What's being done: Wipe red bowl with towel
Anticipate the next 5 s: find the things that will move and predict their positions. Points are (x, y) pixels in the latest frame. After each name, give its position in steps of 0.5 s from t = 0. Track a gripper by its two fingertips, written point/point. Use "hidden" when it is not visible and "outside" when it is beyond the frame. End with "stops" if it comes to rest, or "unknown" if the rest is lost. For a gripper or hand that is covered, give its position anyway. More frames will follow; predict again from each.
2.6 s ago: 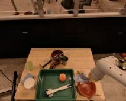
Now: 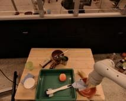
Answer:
light blue towel: (80, 85) (80, 84) (82, 85) (84, 86) (84, 84) (83, 84) (84, 87) (87, 87) (88, 83) (86, 85) (84, 88)
robot's right gripper: (88, 88)/(87, 86) (88, 87)/(88, 86) (91, 88)/(90, 87) (93, 89)/(92, 88) (93, 87)/(93, 86) (91, 87)/(90, 86) (91, 91)/(91, 90) (95, 90)/(95, 89) (97, 86)/(96, 85) (93, 85)/(92, 84) (90, 90)/(90, 89)

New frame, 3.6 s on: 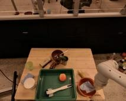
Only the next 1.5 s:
light blue towel: (87, 87) (88, 82) (86, 85) (84, 88)
robot's right gripper: (96, 90)/(95, 89) (96, 85)/(96, 84) (92, 85)/(92, 84) (90, 91)/(90, 90)

